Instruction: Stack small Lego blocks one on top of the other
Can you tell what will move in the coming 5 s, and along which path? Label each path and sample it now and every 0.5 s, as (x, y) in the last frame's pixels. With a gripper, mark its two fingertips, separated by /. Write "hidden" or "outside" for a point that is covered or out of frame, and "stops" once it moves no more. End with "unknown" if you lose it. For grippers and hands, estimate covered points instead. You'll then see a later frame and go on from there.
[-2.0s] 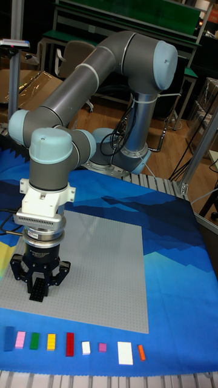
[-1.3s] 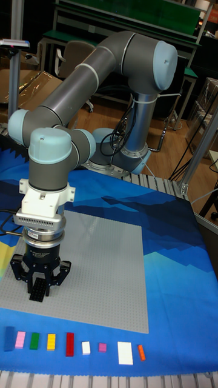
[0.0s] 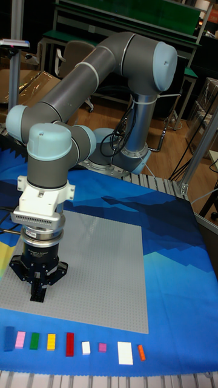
black two-finger gripper: (33, 294)/(38, 295) (33, 294)/(37, 295) (34, 295)/(36, 295) (34, 295)/(35, 296) (35, 293)/(37, 293) (37, 291)/(39, 291) (38, 290)/(39, 290) (38, 290)/(39, 290) (38, 290)/(39, 290) (37, 292)/(39, 292) (37, 292)/(39, 293)

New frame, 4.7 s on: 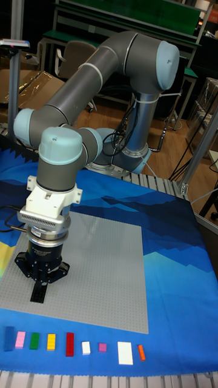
black Lego plate: (39, 291) (39, 291) (39, 291) (39, 291) (39, 291) (39, 291) (39, 291) (38, 290) (36, 286) (35, 284) (35, 284)
black two-finger gripper: (37, 292)/(39, 293) (37, 293)/(39, 293) (37, 293)/(38, 293) (37, 293)/(39, 293) (38, 293)/(40, 294) (38, 294)/(40, 294) (38, 295)/(40, 295) (37, 293)/(39, 294) (36, 288)/(37, 289) (34, 286)/(36, 287) (33, 286)/(34, 287)

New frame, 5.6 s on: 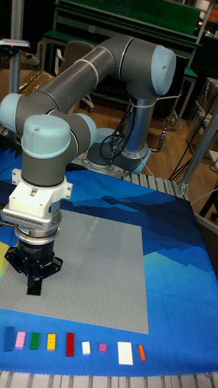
black two-finger gripper: (30, 286)/(32, 287) (27, 284)/(29, 284) (23, 281)/(24, 281) (22, 280)/(24, 280) (24, 281)/(25, 281) (24, 282)/(26, 282) (23, 282)/(25, 282) (23, 282)/(24, 282) stops

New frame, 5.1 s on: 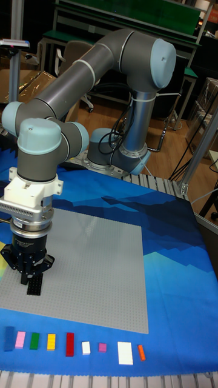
black two-finger gripper: (23, 284)/(25, 284) (22, 285)/(24, 286) (21, 287)/(22, 287) (23, 283)/(25, 283) (27, 277)/(29, 277) (26, 276)/(28, 277) (26, 276)/(27, 276) stops

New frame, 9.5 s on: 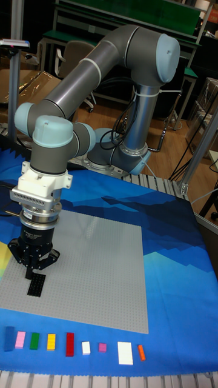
black two-finger gripper: (28, 278)/(30, 279) (28, 278)/(30, 278) (29, 278)/(31, 278) (30, 279)/(32, 279) (34, 283)/(36, 284) (39, 288)/(40, 289) (41, 291)/(43, 292) (43, 293)/(45, 293) (44, 294)/(45, 294) stops

